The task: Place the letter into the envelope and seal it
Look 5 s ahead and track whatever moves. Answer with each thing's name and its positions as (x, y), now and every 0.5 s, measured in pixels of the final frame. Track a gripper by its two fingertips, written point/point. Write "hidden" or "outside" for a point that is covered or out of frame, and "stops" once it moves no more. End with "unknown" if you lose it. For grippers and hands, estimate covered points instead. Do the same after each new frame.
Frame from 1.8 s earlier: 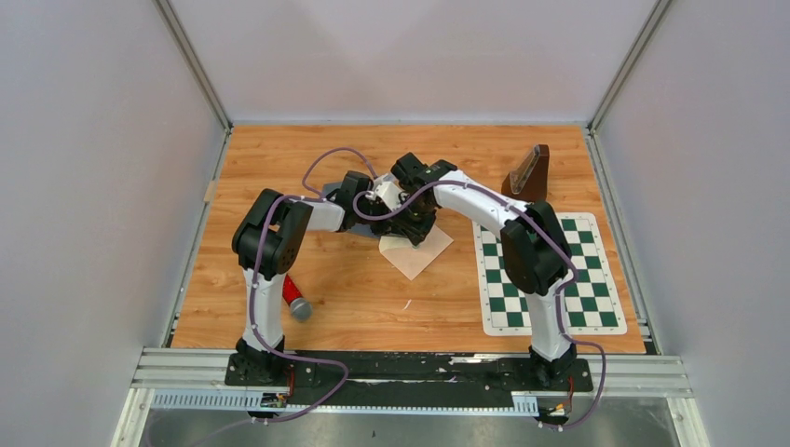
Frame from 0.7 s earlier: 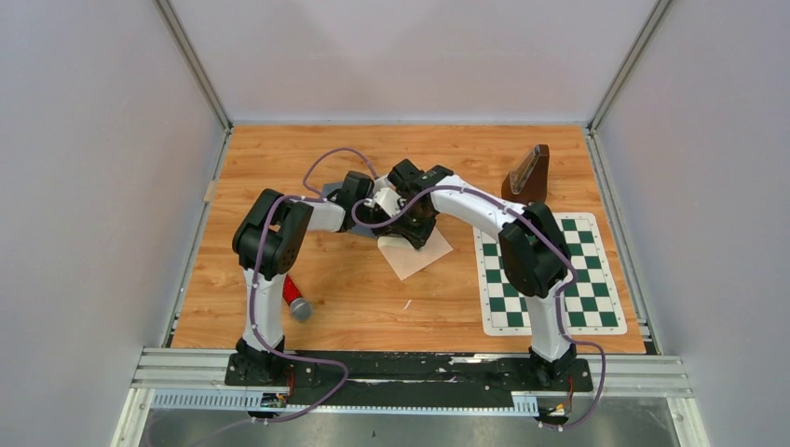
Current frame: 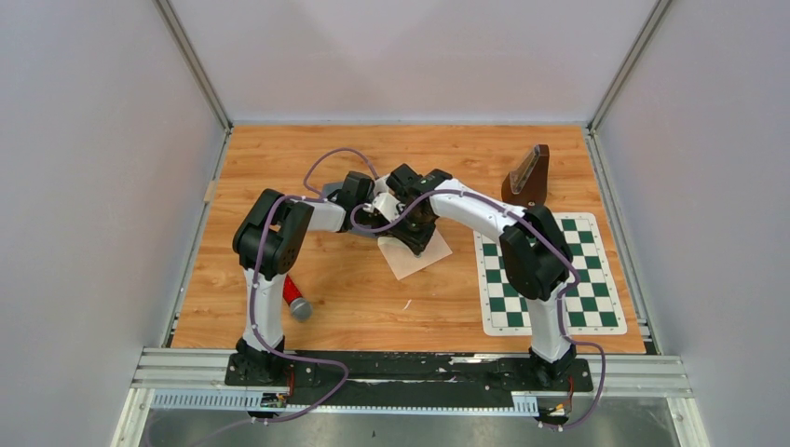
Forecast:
robot's left gripper: (411, 235)/(411, 235) (411, 235)/(411, 235) (411, 235)/(411, 235) (411, 235)/(411, 235) (412, 235)/(412, 235) (410, 233)/(411, 233) (387, 229)/(387, 229) (392, 247)/(392, 247) stops
robot's right gripper: (417, 254)/(420, 248) (421, 248)/(424, 242) (425, 242)/(428, 236) (421, 243)/(424, 237) (411, 251)/(414, 246) (410, 252)/(413, 247) (410, 251)/(413, 246) (411, 250)/(415, 244) (407, 244)/(411, 238) stops

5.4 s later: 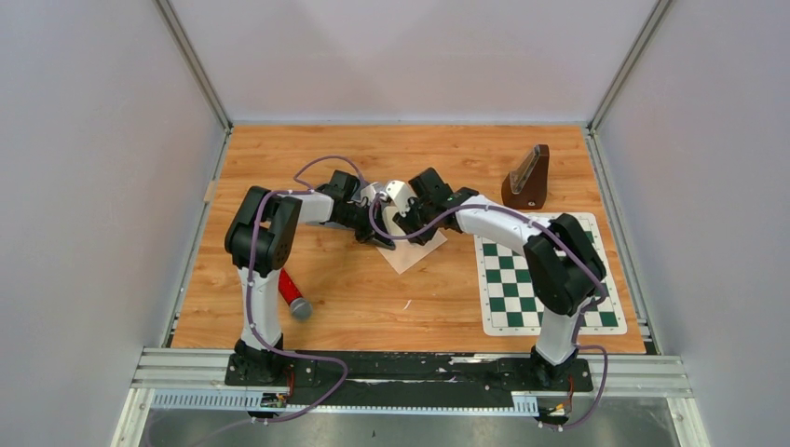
robot's right gripper: (410, 240)/(414, 235) (406, 240)/(410, 234) (406, 241)/(410, 235) (411, 234)/(414, 228) (413, 235)/(416, 229) (408, 244)/(411, 238) (406, 249)/(409, 243) (412, 245)/(415, 239) (425, 246)/(429, 240) (432, 251)/(435, 245) (436, 250)/(439, 244)

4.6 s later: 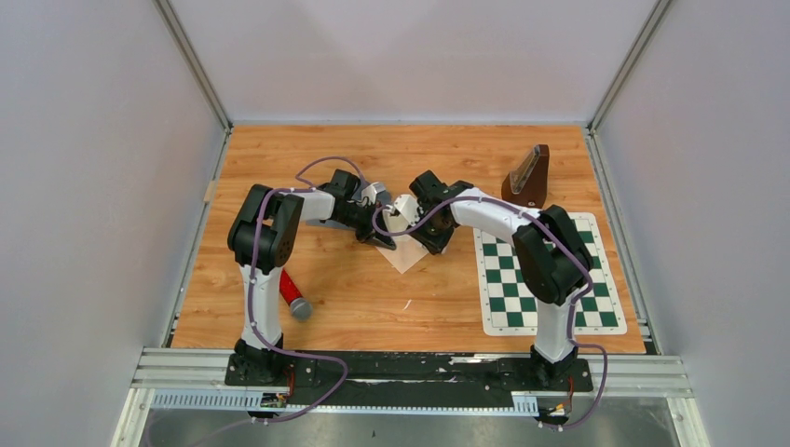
green and white glue stick: hidden (424, 234) (421, 213) (421, 216) (422, 214) (422, 210) (422, 202) (422, 199) (423, 201) (423, 210) (423, 226)
robot's left gripper: (395, 248)/(395, 248) (388, 239)/(394, 239) (401, 192)/(402, 213) (417, 205)/(413, 223) (419, 210)/(417, 216) (418, 207)/(418, 213) (418, 205)/(421, 210) (423, 200)/(426, 205) (425, 200)/(427, 205) (413, 201)/(417, 208) (390, 246)/(390, 246)
robot's right gripper: (433, 253)/(437, 247) (436, 235)/(440, 230) (426, 220)/(428, 217) (425, 224)/(428, 222) (423, 224)/(426, 221) (429, 205)/(438, 201) (432, 194)/(444, 194) (429, 195)/(435, 196) (426, 197)/(430, 198) (430, 203)/(434, 202) (421, 232)/(426, 227)

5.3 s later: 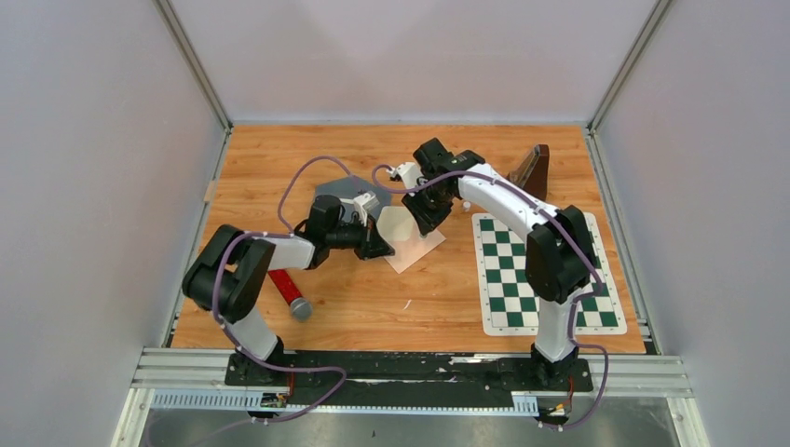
green and white glue stick: hidden hidden hidden hidden hidden hidden hidden hidden hidden (422, 237) (441, 220)
robot's right gripper: (424, 233)/(428, 228) (414, 235)/(418, 231) (410, 242)/(413, 237) (412, 242)/(416, 236) (416, 240)/(419, 235) (412, 251)/(415, 245) (417, 242)/(420, 236) (419, 240)/(423, 235) (416, 251)/(419, 245) (413, 240)/(416, 235) (425, 227)/(429, 222)

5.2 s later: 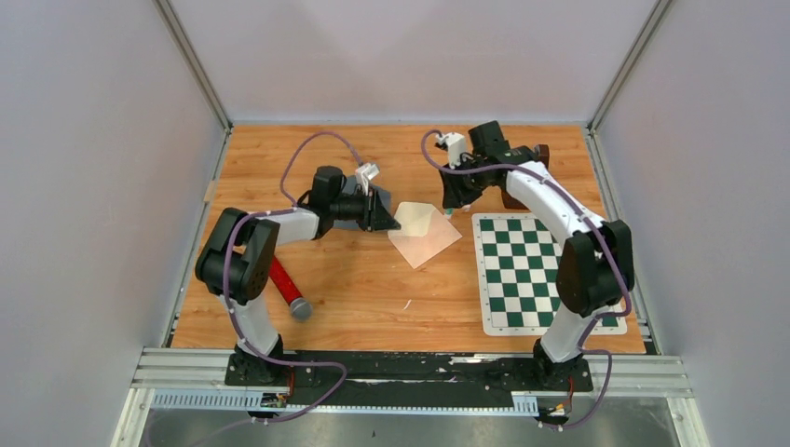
pale pink envelope: (423, 235) (423, 235) (423, 235) (423, 235) (425, 236) (425, 236) (425, 236) (429, 241) (436, 250) (442, 256) (443, 258)
green and white glue stick: (449, 212) (446, 223) (443, 230) (440, 236) (438, 244) (438, 245) (436, 245) (435, 245) (435, 245) (438, 243) (444, 225)
robot's left gripper: (397, 223)/(400, 225) (385, 178)/(394, 179) (398, 193)/(398, 193) (403, 200)/(403, 200) (413, 200)/(414, 199) (410, 199)/(413, 196) (404, 199)/(409, 194) (412, 206)/(416, 200) (421, 213)/(424, 208) (430, 228)/(432, 224) (424, 226)/(425, 226)
robot's right gripper: (443, 207)/(448, 203) (441, 215)/(446, 213) (441, 223)/(444, 224) (438, 227)/(441, 229) (438, 235)/(441, 238) (437, 235)/(441, 238) (436, 235)/(439, 238) (434, 236)/(437, 239) (435, 236)/(437, 240) (436, 235)/(439, 239) (443, 212)/(445, 215)

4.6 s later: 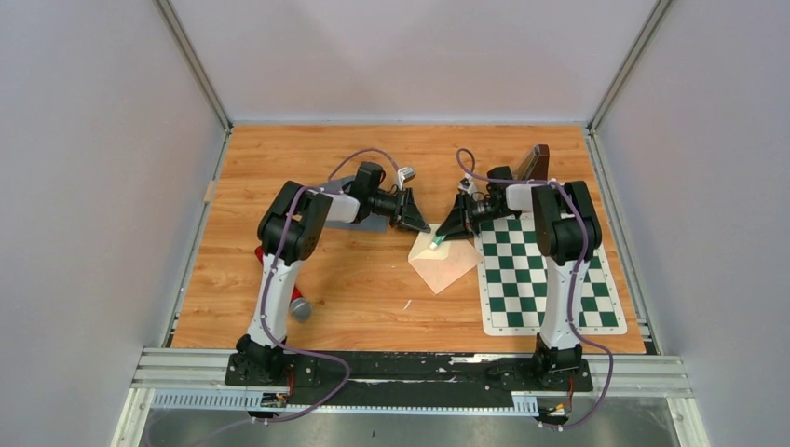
pale pink envelope: (443, 258) (443, 258) (441, 255) (437, 249) (434, 243) (430, 243) (426, 245) (419, 240) (421, 247) stops
green and white glue stick: (438, 242) (447, 219) (454, 208) (461, 207) (467, 207) (472, 206) (474, 206) (476, 211) stops
robot's left gripper: (428, 231)/(430, 229) (424, 217)/(424, 217) (418, 207)/(424, 211) (424, 230)/(426, 232) (423, 227)/(423, 227) (414, 208)/(414, 208) (418, 228)/(418, 228) (416, 220)/(416, 220) (416, 222)/(415, 233) (420, 235)/(419, 246) (418, 253)/(418, 264)
robot's right gripper: (437, 233)/(440, 236) (445, 205)/(448, 208) (463, 193)/(465, 195) (470, 192)/(472, 195) (471, 197)/(473, 200) (475, 195)/(477, 198) (476, 196)/(478, 199) (479, 201)/(481, 204) stops

